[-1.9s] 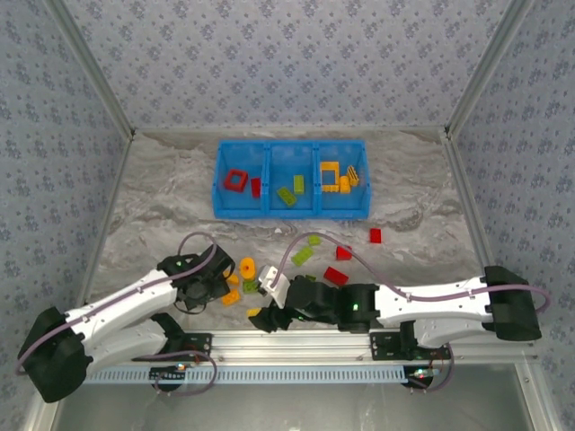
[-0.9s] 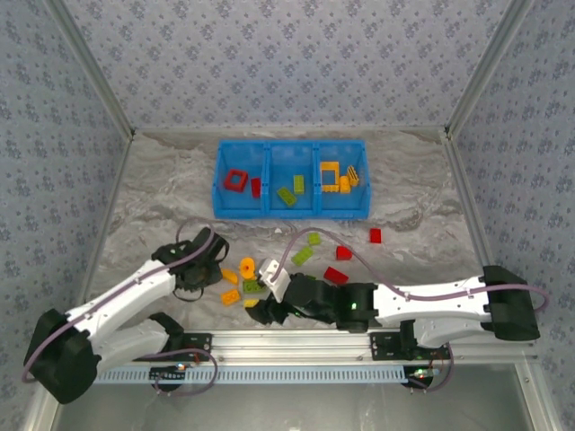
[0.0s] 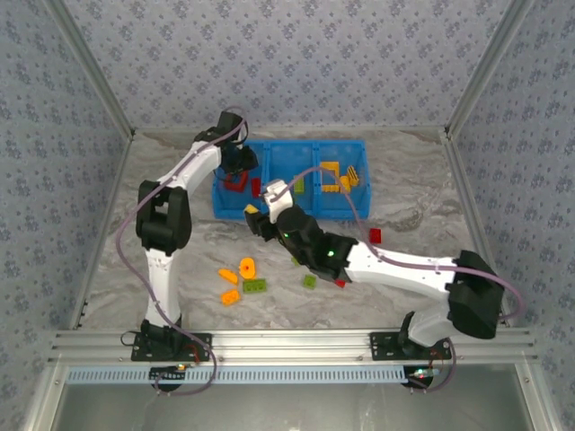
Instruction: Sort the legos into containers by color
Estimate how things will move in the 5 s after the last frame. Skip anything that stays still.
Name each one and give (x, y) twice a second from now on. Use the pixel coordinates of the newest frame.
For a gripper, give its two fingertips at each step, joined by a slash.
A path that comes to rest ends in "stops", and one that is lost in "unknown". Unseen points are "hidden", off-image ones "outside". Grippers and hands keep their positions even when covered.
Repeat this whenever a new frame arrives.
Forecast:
robot's left gripper: (246, 169)/(253, 166) (245, 170)/(258, 164) (233, 154)/(248, 147) (234, 187)/(253, 185) (238, 241)/(256, 242) (255, 266)/(273, 269) (258, 262)/(277, 265) (258, 260)/(277, 263) (256, 236)/(276, 239) (253, 234)/(274, 238) (248, 241)/(269, 244)
robot's right gripper: (251, 206)/(272, 196) (232, 198)/(253, 188) (255, 197)/(276, 189) (287, 207)/(308, 200) (308, 219)/(329, 215) (314, 234)/(332, 234) (307, 237)/(322, 236) (310, 231)/(319, 230) (293, 187)/(303, 187) (297, 187)/(305, 186) (292, 186)/(307, 183)

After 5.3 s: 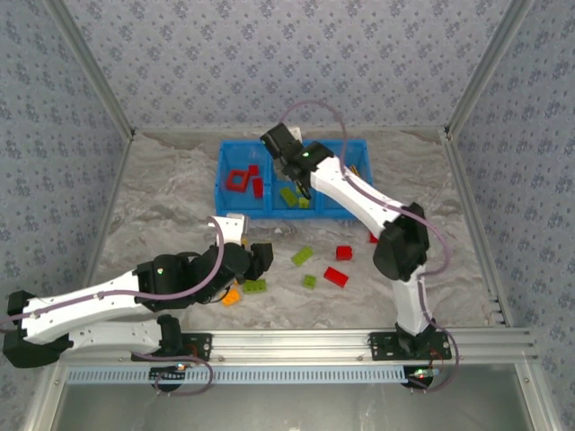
red rounded brick: (343, 253) (343, 253) hidden (343, 253) hidden hidden hidden hidden hidden hidden (233, 198)
robot's left gripper: (246, 242)/(267, 245) (237, 247)/(258, 248) (243, 256)/(264, 257) (309, 262)/(330, 268) (331, 249)/(361, 258) (333, 251)/(355, 255) (338, 249)/(350, 251) (290, 212)/(304, 212) (232, 204)/(244, 202) (234, 195)/(245, 193) (230, 192)/(250, 189)
robot's right gripper: (286, 166)/(300, 164) (307, 177)/(323, 174) (317, 243)/(331, 234) (340, 267)/(353, 256) (339, 262)/(353, 249) (340, 256)/(355, 244) (342, 253)/(358, 241) (322, 243)/(340, 230) (246, 241)/(264, 227) (237, 232)/(255, 220) (242, 238)/(260, 225)

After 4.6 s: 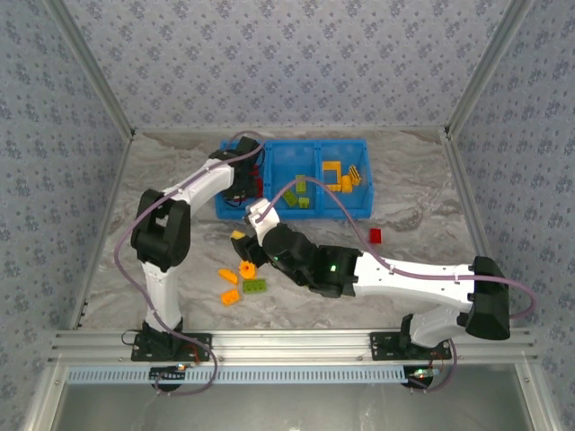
orange ring-shaped brick: (247, 268) (247, 268) (247, 268) (247, 268) (248, 268) (249, 268) (250, 266) (253, 256) hidden hidden hidden
robot's left gripper: (234, 195)/(245, 193) (230, 189)/(250, 186) (191, 203)/(213, 196) (189, 254)/(209, 250) (193, 255)/(213, 252) (198, 253)/(217, 249) (200, 253)/(218, 249) (217, 250)/(233, 246) (280, 245)/(299, 248) (295, 235)/(315, 239) (287, 237)/(309, 241)
robot's right gripper: (237, 232)/(255, 220) (246, 241)/(264, 229) (237, 263)/(255, 256) (238, 267)/(258, 263) (242, 266)/(259, 263) (243, 264)/(259, 262) (245, 264)/(257, 263) (255, 240)/(267, 239) (342, 197)/(354, 199) (345, 188)/(356, 188) (341, 184)/(358, 183)

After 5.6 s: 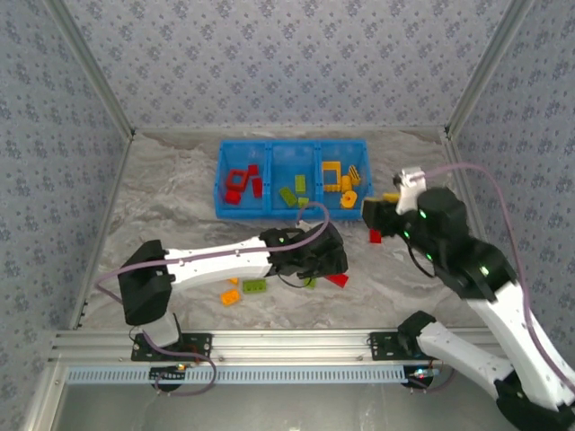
long red brick: (336, 277) (336, 277) (336, 277) (336, 277) hidden (242, 196) (246, 198) (252, 200) stops
robot's left gripper: (317, 268)/(339, 264) (331, 281)/(348, 266) (330, 288)/(342, 273) (331, 277)/(337, 270) (270, 210)/(277, 205) (235, 199)/(242, 196) (235, 199)/(246, 196) (231, 186)/(244, 181) (180, 212)/(199, 203) (178, 275)/(195, 271) (185, 280)/(201, 275)
robot's right gripper: (364, 200)/(382, 197) (367, 234)/(381, 227) (363, 238)/(377, 231) (362, 239)/(375, 232) (316, 247)/(328, 234) (223, 272)/(234, 253) (224, 258)/(239, 242) (239, 245)/(256, 230) (228, 261)/(242, 245) (224, 283)/(237, 267) (229, 276)/(234, 271)

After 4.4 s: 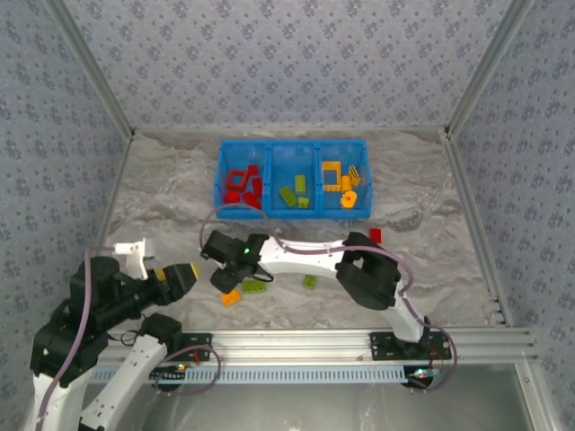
orange curved brick: hidden hidden (319, 189) (322, 191) (326, 196) (330, 199) stops
robot's left gripper: (179, 270)/(197, 267) (183, 280)/(199, 275) (212, 253)/(225, 247) (277, 235)/(296, 238) (292, 237)/(313, 241) (260, 259)/(282, 250) (251, 295)/(268, 273) (254, 296)/(267, 276) (253, 291)/(261, 277) (261, 252)/(266, 245) (278, 174)/(285, 171)
robot's right gripper: (222, 281)/(235, 265) (230, 277)/(236, 271) (267, 230)/(273, 226) (334, 198)/(341, 198) (330, 196)/(340, 197) (328, 182)/(344, 181) (302, 271)/(312, 254) (301, 289)/(310, 270) (298, 292)/(308, 274) (296, 280)/(307, 261) (266, 237)/(283, 221)

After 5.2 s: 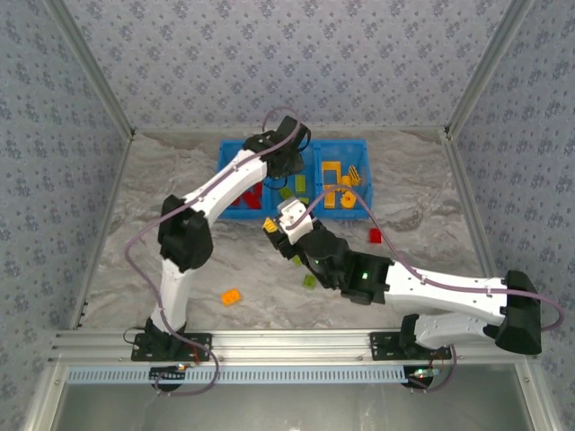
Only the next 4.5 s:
orange square brick: (231, 297) (231, 297) (231, 297) (231, 297) (231, 297) (231, 297) (230, 297) (242, 273) (303, 224) hidden
robot's left gripper: (284, 169)/(291, 166) (282, 172)/(289, 170) (280, 179)/(295, 176) (284, 155)/(302, 150) (207, 210)/(227, 205) (162, 268)/(179, 262) (164, 266)/(181, 260) (173, 262)/(190, 257) (266, 234)/(283, 233) (308, 227)/(326, 229)
robot's right gripper: (269, 219)/(288, 206) (276, 212)/(296, 202) (290, 214)/(310, 205) (304, 222)/(323, 211) (266, 287)/(271, 265) (239, 313)/(238, 281) (229, 305)/(228, 287) (232, 297)/(232, 287) (306, 218)/(313, 211) (338, 191)/(347, 190)

